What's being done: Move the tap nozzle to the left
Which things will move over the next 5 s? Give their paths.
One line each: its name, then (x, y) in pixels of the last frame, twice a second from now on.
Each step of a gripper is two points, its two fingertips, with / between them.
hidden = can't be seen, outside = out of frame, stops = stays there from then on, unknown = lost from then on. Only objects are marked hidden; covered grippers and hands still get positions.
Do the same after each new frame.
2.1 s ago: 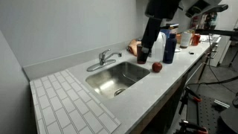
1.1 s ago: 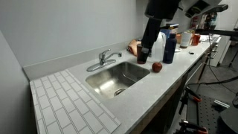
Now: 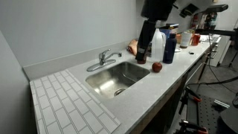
chrome tap spout: (113, 55) (113, 55) (113, 55) (113, 55) (113, 55) (112, 55) (111, 56) (110, 56) (106, 57) (100, 57) (93, 58)
black robot gripper: (138, 60)/(142, 57) (131, 57)/(133, 54) (124, 54)/(125, 52) (118, 54)/(119, 52) (115, 59)/(116, 57) (113, 63)/(113, 61) (111, 65)/(111, 63) (109, 67)/(109, 65) (102, 69)/(103, 67) (92, 71)/(93, 69) (82, 72)/(84, 71)

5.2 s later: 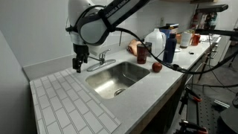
black robot gripper: (78, 73)/(80, 71) (74, 72)/(75, 71) (70, 72)/(71, 71) (68, 71)/(69, 70) (67, 70)/(69, 68) (69, 65)/(71, 64) (71, 60)/(72, 59) (72, 57)/(74, 56) (74, 57)/(76, 56) (75, 57)/(77, 56) (76, 57)/(78, 55)

